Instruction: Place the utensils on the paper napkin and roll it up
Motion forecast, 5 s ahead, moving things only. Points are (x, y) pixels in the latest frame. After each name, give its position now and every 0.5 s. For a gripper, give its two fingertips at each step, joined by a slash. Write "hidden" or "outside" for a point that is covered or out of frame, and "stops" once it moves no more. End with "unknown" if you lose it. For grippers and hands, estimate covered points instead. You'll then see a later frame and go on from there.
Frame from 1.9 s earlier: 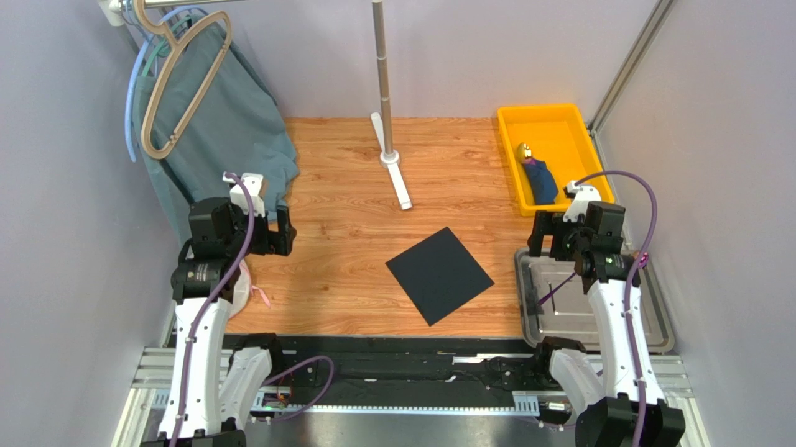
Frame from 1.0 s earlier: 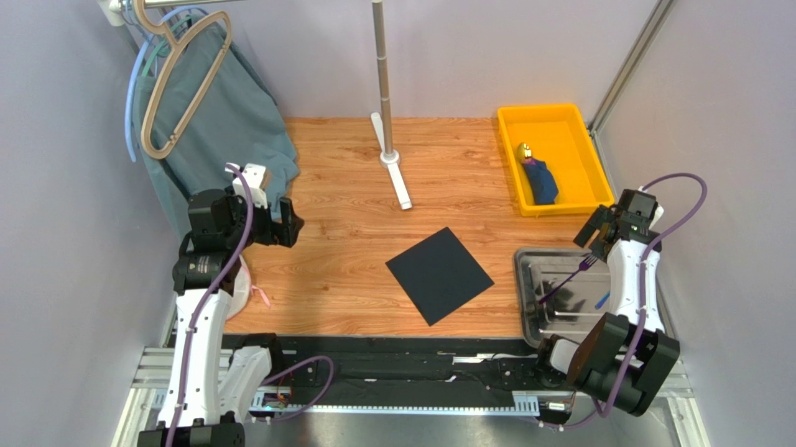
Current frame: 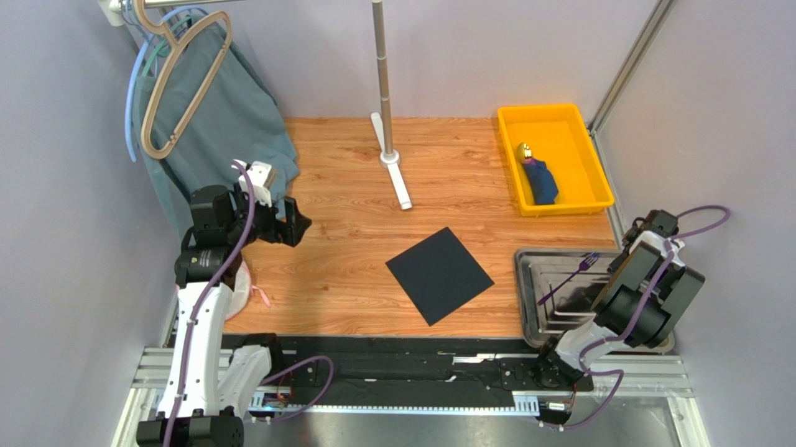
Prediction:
iridescent spoon: hidden hidden (604, 267) (524, 235) (466, 252) (446, 252) (447, 236) (441, 238) stops
robot's right gripper: (617, 284)/(624, 290) (619, 281)/(621, 283) (617, 264)/(617, 264) (525, 230)/(525, 230) (461, 259)/(461, 259) (447, 255)/(447, 255) (449, 241)/(449, 241) (441, 241)/(441, 241) (440, 242)/(440, 242) (436, 244)/(442, 244) (428, 227)/(454, 229)

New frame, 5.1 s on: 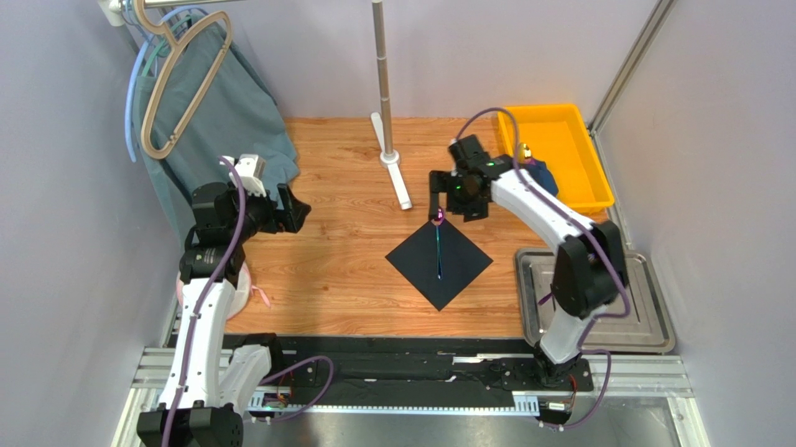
purple fork: (570, 279) (570, 279) (570, 279) (570, 279) (570, 279) (570, 279) (567, 280) (566, 281) (536, 264) (468, 241) (451, 241)
robot's right gripper: (434, 217)/(466, 219) (548, 242)/(578, 265) (569, 271)/(591, 286) (574, 277)/(575, 278) (561, 241)/(561, 241) (564, 259)/(587, 270) (563, 276)/(578, 282) (569, 277)/(569, 277) (551, 252)/(551, 252) (470, 231)/(470, 231) (447, 233)/(447, 233)

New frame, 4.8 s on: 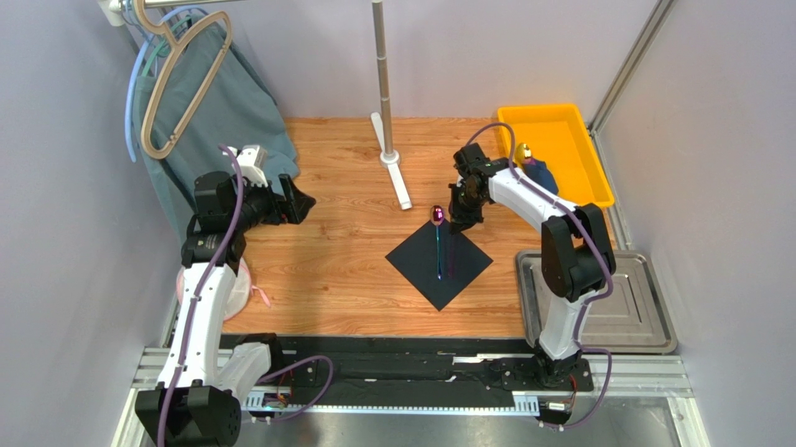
robot's left gripper: (284, 198)/(313, 199) (284, 198)/(314, 200) (285, 198)/(314, 200) (285, 199)/(314, 200) (286, 200)/(315, 201) (295, 199)/(323, 210) (407, 259)/(408, 280) (445, 291)/(443, 301) (445, 304)/(442, 314) (443, 310)/(443, 311) (445, 306)/(445, 306)
robot's right gripper: (452, 232)/(452, 232) (443, 234)/(443, 234) (442, 236)/(442, 236) (443, 236)/(443, 236) (442, 237)/(445, 237) (437, 229)/(445, 230) (467, 246)/(474, 248) (465, 234)/(482, 242) (460, 235)/(487, 247) (458, 235)/(483, 246) (457, 235)/(480, 246)

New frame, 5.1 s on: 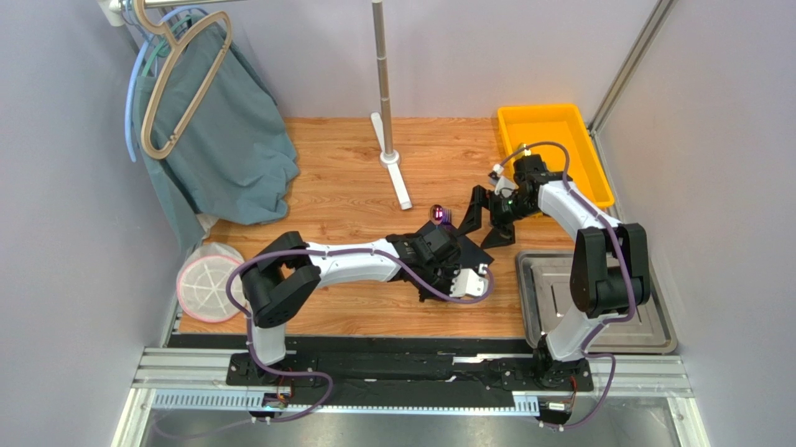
robot's left gripper: (446, 301)/(446, 301) (447, 275)/(447, 275) (449, 268)/(449, 268) (448, 263)/(448, 263) (449, 264)/(449, 264) (443, 266)/(441, 284) (443, 292)/(439, 309) (448, 295)/(445, 304) (449, 305)/(448, 308) (449, 304)/(449, 304) (453, 283)/(453, 283)
robot's right gripper: (457, 236)/(480, 247) (464, 253)/(472, 258) (467, 261)/(469, 262) (467, 266)/(468, 267) (460, 270)/(465, 273) (462, 269)/(463, 270) (464, 272)/(464, 272) (463, 272)/(463, 272) (463, 273)/(463, 273) (463, 277)/(463, 277) (464, 282)/(464, 282)

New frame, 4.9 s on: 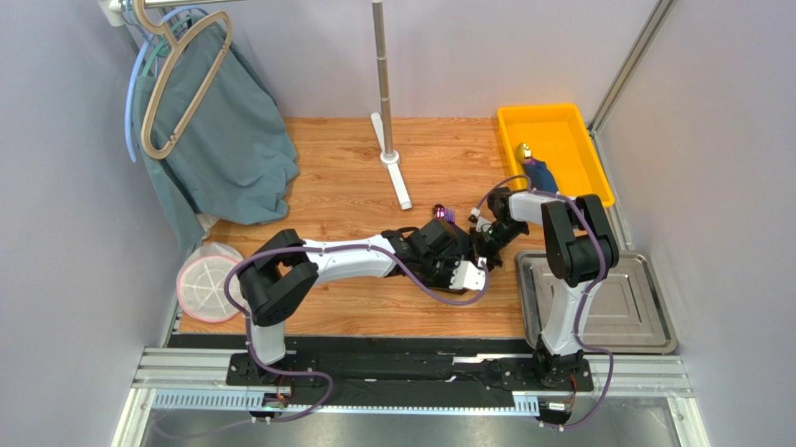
robot's left gripper: (452, 286)/(452, 286) (451, 269)/(451, 269) (449, 264)/(449, 264) (448, 259)/(448, 259) (447, 258)/(447, 258) (438, 245)/(440, 250) (440, 267)/(442, 267) (439, 270)/(439, 270) stops
robot's right gripper: (464, 282)/(464, 282) (465, 277)/(465, 277) (464, 267)/(464, 267) (464, 270)/(464, 270) (461, 272)/(461, 272) (462, 274)/(462, 274) (462, 274)/(462, 274) (462, 274)/(462, 274) (461, 271)/(461, 271) (451, 269)/(451, 269) (453, 275)/(453, 275)

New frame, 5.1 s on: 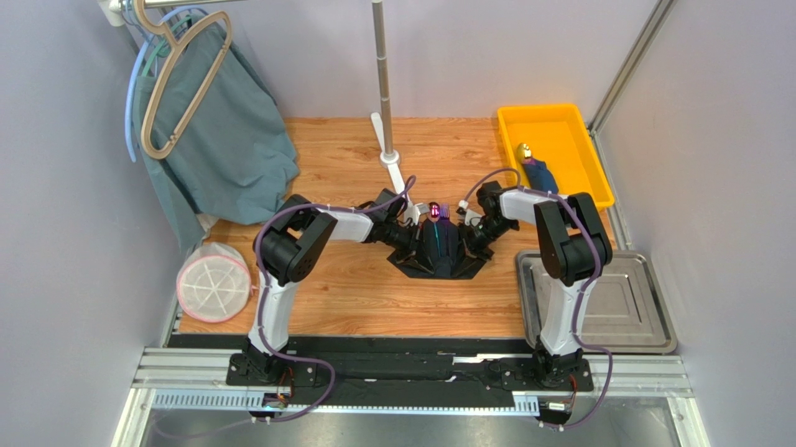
robot's left gripper: (433, 270)/(433, 270) (433, 270)/(433, 270) (432, 270)/(432, 270) (432, 270)/(432, 270) (432, 270)/(432, 270) (431, 271)/(431, 271) (431, 271)/(431, 271) (434, 275)/(434, 275) (421, 278)/(421, 278) (415, 276)/(415, 276) (436, 264)/(436, 264)

